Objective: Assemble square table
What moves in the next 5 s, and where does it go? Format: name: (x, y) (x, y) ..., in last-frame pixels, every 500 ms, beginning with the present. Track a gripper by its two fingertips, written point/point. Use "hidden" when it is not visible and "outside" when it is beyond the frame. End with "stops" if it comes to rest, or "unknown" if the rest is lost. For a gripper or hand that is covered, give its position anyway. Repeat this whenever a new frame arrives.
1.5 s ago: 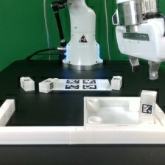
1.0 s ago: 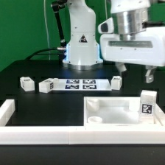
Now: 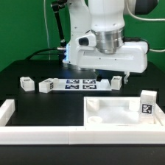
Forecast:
white table leg: (117, 83) (117, 83) (117, 83) (117, 83) (117, 83) (117, 83) (117, 78) (117, 71) (113, 58) (107, 49) (104, 49)
gripper: (103, 81)/(125, 83) (100, 79)/(121, 82) (103, 81)/(122, 85) (106, 80)/(125, 84) (110, 80)/(129, 83) (113, 81)/(125, 83) (115, 81)/(123, 82) (112, 64)/(121, 65) (110, 51)/(120, 52) (95, 36)/(107, 35) (98, 41)/(110, 40)

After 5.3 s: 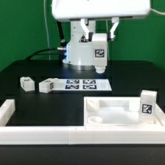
white table leg: (100, 52) (114, 52) (95, 82) (96, 92) (97, 101) (96, 104) (95, 104) stops
gripper: (94, 40)/(107, 40) (106, 41)/(120, 40) (89, 67)/(104, 67) (89, 84)/(103, 85) (91, 87)/(104, 88) (91, 91)/(104, 92) (82, 92)/(112, 94) (82, 92)/(112, 94) (74, 89)/(104, 88) (77, 89)/(107, 87) (80, 95)/(110, 92)

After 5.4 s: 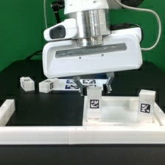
white table leg: (94, 104) (96, 105) (96, 105) (97, 106) (98, 106) (98, 106) (98, 106) stops
white table leg: (146, 106) (147, 105) (150, 107) stops
gripper: (86, 95)/(104, 93) (88, 95)/(102, 94) (89, 96)/(100, 96) (91, 96)/(97, 97) (89, 95)/(105, 97) (88, 96)/(119, 95) (85, 102)/(108, 99) (91, 102)/(103, 100) (89, 101)/(102, 101) (88, 101)/(99, 102) (97, 100)/(99, 104)

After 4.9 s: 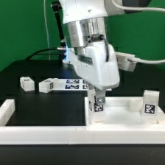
gripper: (95, 100)/(99, 103) (95, 100)/(107, 105) (87, 102)/(116, 103) (90, 102)/(112, 102) (93, 101)/(104, 103) (100, 99)/(103, 104) (94, 98)/(109, 105) (85, 101)/(112, 104) (87, 104)/(111, 105) (92, 104)/(105, 106) (94, 103)/(99, 107)

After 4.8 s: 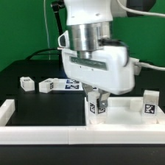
gripper: (93, 103)/(100, 107) (96, 103)/(99, 107) (99, 102)/(95, 107) (100, 101)/(94, 109) (102, 99)/(93, 111) (102, 99)/(93, 111) (119, 80)/(117, 89) (126, 85)/(128, 96) (117, 82)/(121, 94) (115, 87)/(120, 102) (114, 94)/(115, 102)

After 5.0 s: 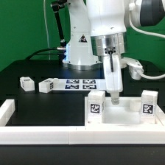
white table leg: (96, 107) (96, 107) (96, 107) (96, 107) (96, 107) (97, 107) (99, 106) (110, 104) (122, 99) (127, 92) (124, 86)
white square tabletop: (122, 113) (122, 113) (122, 113) (122, 113) (122, 113) (121, 113) (113, 111) (106, 108) (102, 106) (100, 103) (95, 101)
white table leg: (149, 107) (149, 107) (149, 107) (149, 107) (149, 107) (149, 106) (144, 101) (136, 93) (128, 87) (113, 81) (94, 78)
gripper: (114, 94)/(115, 102) (118, 95)/(120, 103) (111, 98)/(114, 109) (111, 101)/(113, 106) (112, 103)/(112, 104) (112, 103)/(112, 104) (94, 102)/(95, 102) (82, 102)/(83, 103) (73, 104)/(75, 104) (74, 107)/(76, 107) (74, 109)/(76, 108)

